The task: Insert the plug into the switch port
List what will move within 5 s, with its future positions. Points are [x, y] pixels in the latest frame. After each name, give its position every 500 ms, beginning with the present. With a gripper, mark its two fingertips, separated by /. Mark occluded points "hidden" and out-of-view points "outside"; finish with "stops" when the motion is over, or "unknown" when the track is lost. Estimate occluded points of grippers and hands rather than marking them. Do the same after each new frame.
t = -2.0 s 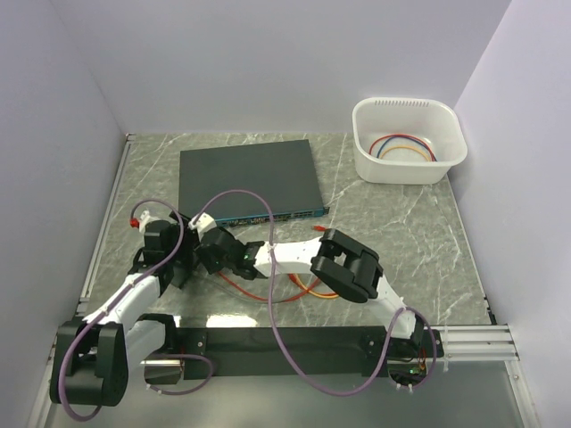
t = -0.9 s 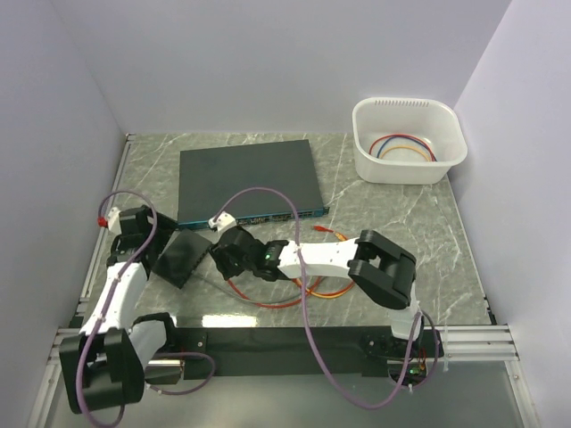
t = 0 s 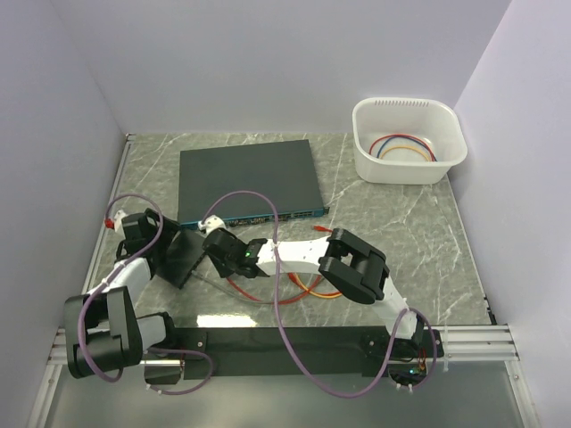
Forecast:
robot's left gripper: [164, 244]/[176, 223] [170, 237]/[184, 220] [175, 234]/[189, 218] [177, 234]/[191, 219] stops
robot's right gripper: [219, 267]/[221, 265] [219, 266]/[220, 265] [212, 264]/[214, 262] [212, 268]/[214, 266] [212, 272]/[214, 270] [212, 274]/[213, 273] [210, 273]/[212, 271] [205, 281]/[207, 279] [207, 285]/[209, 283] [208, 275]/[210, 274] [205, 277]/[206, 275]

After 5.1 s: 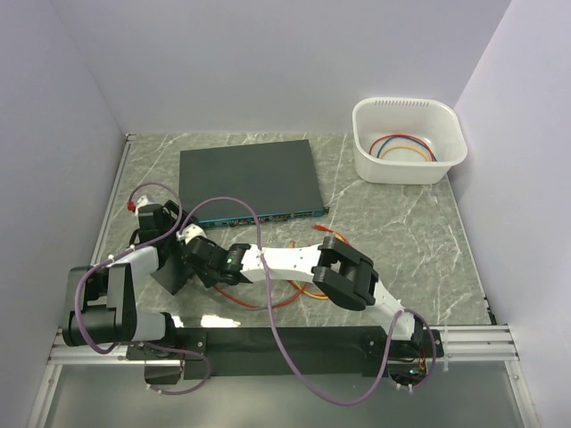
small black network switch: [177, 265] [176, 265] [177, 262] [176, 256] [173, 248] [179, 246] [184, 251] [187, 254] stops
red ethernet cable: [264, 284] [263, 284] [264, 281] [264, 277] [260, 272] [261, 271] [263, 275] [264, 278] stops
robot's left gripper: [179, 234]/[194, 219] [179, 234]/[194, 218] [179, 231]/[195, 216] [180, 226]/[193, 214] [179, 219]/[191, 209] [182, 216]/[194, 206] [185, 228]/[198, 216] [173, 216]/[188, 202] [165, 205]/[181, 190] [178, 194]/[194, 182] [184, 203]/[201, 192]
robot's right gripper: [205, 277]/[207, 275] [204, 277]/[206, 276] [205, 269]/[207, 268] [204, 265]/[206, 263] [201, 256]/[202, 255] [195, 249]/[207, 242] [204, 244]/[221, 233] [225, 243]/[243, 235] [286, 211]/[306, 210] [301, 185]/[320, 189] [294, 184]/[312, 189]

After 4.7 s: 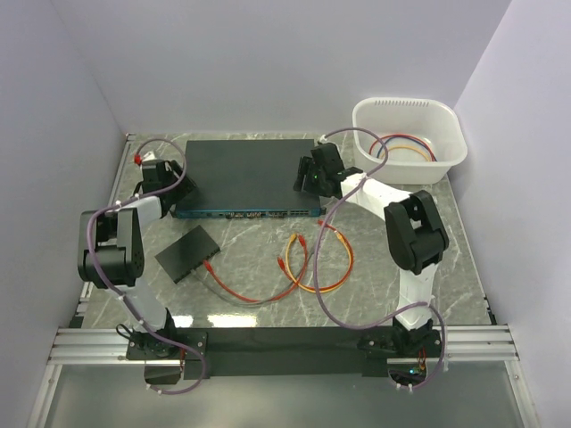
red ethernet cable: [264, 278] [264, 281] [264, 283] [264, 283] [264, 284] [265, 291] stops
red ethernet cable: [322, 260] [322, 261] [322, 261] [322, 261] [318, 263] [296, 269] [291, 266] [289, 270] stops
yellow ethernet cable: [319, 263] [318, 264] [318, 265] [318, 265] [315, 268] [304, 280] stops
grey ethernet cable: [259, 283] [258, 286] [258, 287] [258, 287] [258, 288] [259, 292] stops
robot's left gripper: [179, 195]/[194, 183] [193, 215]/[209, 204] [193, 214]/[210, 202] [195, 214]/[212, 203] [195, 221]/[212, 209] [195, 219]/[212, 208] [232, 206]/[246, 201] [285, 212]/[300, 212] [292, 206]/[307, 205] [264, 183]/[282, 178] [247, 145]/[263, 139]
robot's right gripper: [295, 188]/[313, 192] [301, 182]/[318, 187] [303, 210]/[323, 211] [320, 231]/[338, 231] [319, 225]/[338, 225] [323, 226]/[324, 226] [314, 213]/[315, 212] [302, 222]/[303, 221] [300, 222]/[301, 222] [310, 227]/[311, 226] [315, 228]/[316, 228]

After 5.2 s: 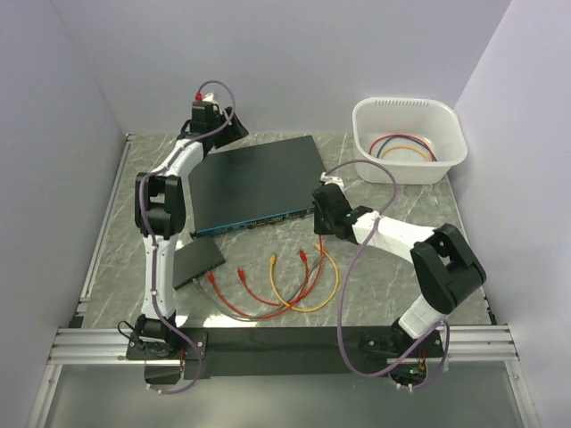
red ethernet cable: [289, 272] [287, 269] [287, 267] [287, 267] [287, 267] [287, 267] [287, 267] [288, 263] [288, 260] [288, 255] [290, 248]
robot's left gripper: [233, 140]/[248, 133] [232, 148]/[247, 144] [234, 148]/[249, 145] [234, 148]/[249, 145] [234, 148]/[248, 145] [234, 147]/[248, 145] [234, 147]/[248, 145] [233, 147]/[248, 145] [231, 147]/[246, 145] stops
robot's right gripper: [318, 226]/[319, 226] [314, 221]/[315, 221] [315, 220]/[316, 220] [313, 220]/[314, 220] [314, 219]/[315, 219] [314, 217]/[315, 217] [314, 216]/[315, 216] [314, 214]/[315, 214] [313, 210]/[314, 210] [312, 205]/[313, 205] [310, 198]/[312, 198]

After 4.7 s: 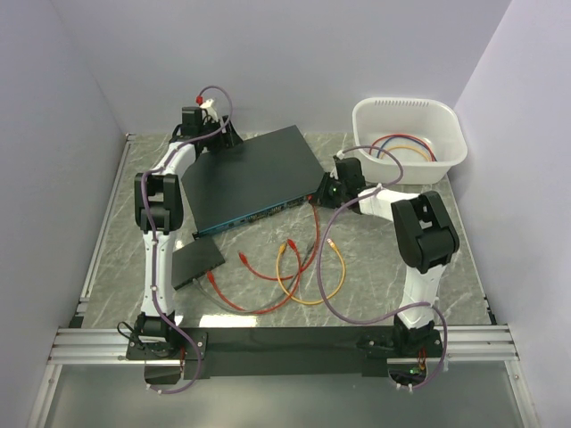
yellow ethernet cable: [310, 276] [309, 277] [309, 277] [309, 277] [309, 277] [306, 277] [305, 277] [305, 277] [304, 277] [298, 271] [296, 265]
robot's left gripper: [228, 145]/[243, 143] [227, 145]/[242, 142] [227, 145]/[242, 142] [227, 144]/[242, 142] [227, 144]/[242, 142] [227, 144]/[242, 142] [225, 144]/[240, 142] [245, 157]/[262, 154] [238, 182]/[256, 180] [238, 179]/[256, 176] [277, 187]/[293, 185]
robot's right gripper: [310, 201]/[311, 201] [301, 172]/[310, 175] [313, 175]/[325, 178] [328, 230]/[343, 233] [326, 247]/[341, 249] [332, 249]/[335, 249] [331, 241]/[331, 241] [325, 246]/[340, 246] [324, 249]/[337, 248] [330, 247]/[330, 247] [324, 231]/[324, 231]

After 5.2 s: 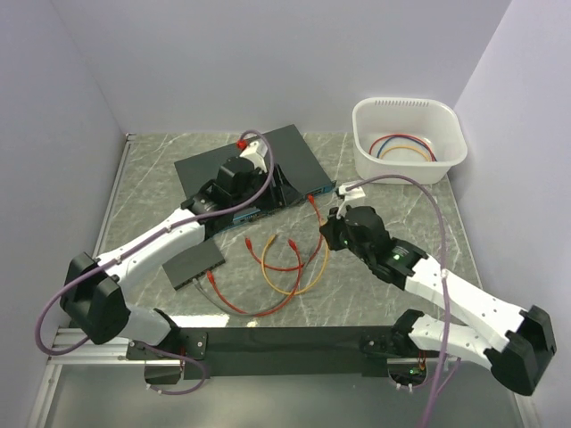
yellow ethernet cable: [295, 263] [292, 260] [292, 262] [293, 264] [297, 258] [278, 265] [258, 272] [255, 274] [264, 271] [268, 255] [291, 242]
robot's left gripper: [285, 196]/[300, 194] [297, 211]/[308, 211] [308, 213]/[315, 214] [315, 212]/[315, 212] [300, 199]/[300, 199] [281, 214]/[281, 214] [276, 226]/[276, 226] [274, 231]/[274, 231] [273, 231]/[273, 231] [278, 174]/[283, 196] [279, 169]/[288, 176]
robot's right gripper: [323, 228]/[323, 228] [312, 221]/[313, 220] [308, 221]/[309, 221] [302, 224]/[314, 218] [300, 232]/[301, 223] [303, 231]/[297, 221] [278, 228]/[273, 222] [274, 237]/[269, 232] [269, 244]/[269, 244] [261, 224]/[261, 223] [279, 212]/[280, 211]

